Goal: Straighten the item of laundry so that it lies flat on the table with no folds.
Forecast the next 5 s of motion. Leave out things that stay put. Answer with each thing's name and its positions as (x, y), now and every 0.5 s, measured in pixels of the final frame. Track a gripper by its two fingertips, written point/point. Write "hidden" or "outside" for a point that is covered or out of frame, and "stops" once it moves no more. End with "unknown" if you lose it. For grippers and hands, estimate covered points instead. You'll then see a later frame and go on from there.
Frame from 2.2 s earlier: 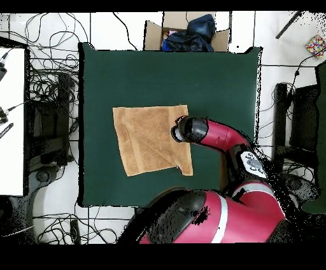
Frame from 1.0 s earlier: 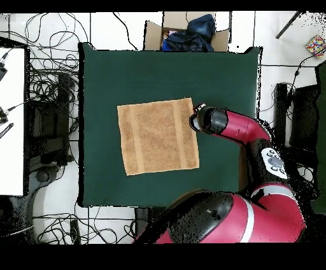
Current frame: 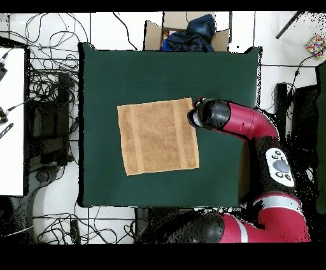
gripper: (202, 112)/(202, 112) (199, 114)/(199, 114) (194, 118)/(194, 118) (188, 120)/(188, 120) (182, 120)/(182, 120) (182, 120)/(182, 120) (183, 119)/(183, 119) (184, 118)/(184, 118) (184, 118)/(184, 118) (185, 117)/(185, 117) (189, 113)/(189, 113)

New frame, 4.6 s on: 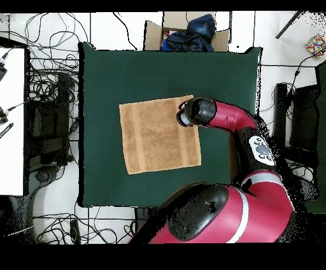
gripper: (186, 116)/(186, 116) (190, 112)/(190, 112) (193, 111)/(193, 111) (199, 110)/(199, 110) (204, 109)/(204, 109) (213, 112)/(213, 112) (211, 122)/(211, 122) (205, 127)/(205, 127) (201, 132)/(201, 132) stops

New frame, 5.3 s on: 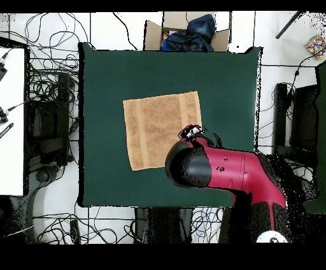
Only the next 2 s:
gripper: (203, 134)/(203, 134) (203, 135)/(203, 135) (199, 135)/(207, 144) (197, 138)/(204, 146) (197, 138)/(204, 146)

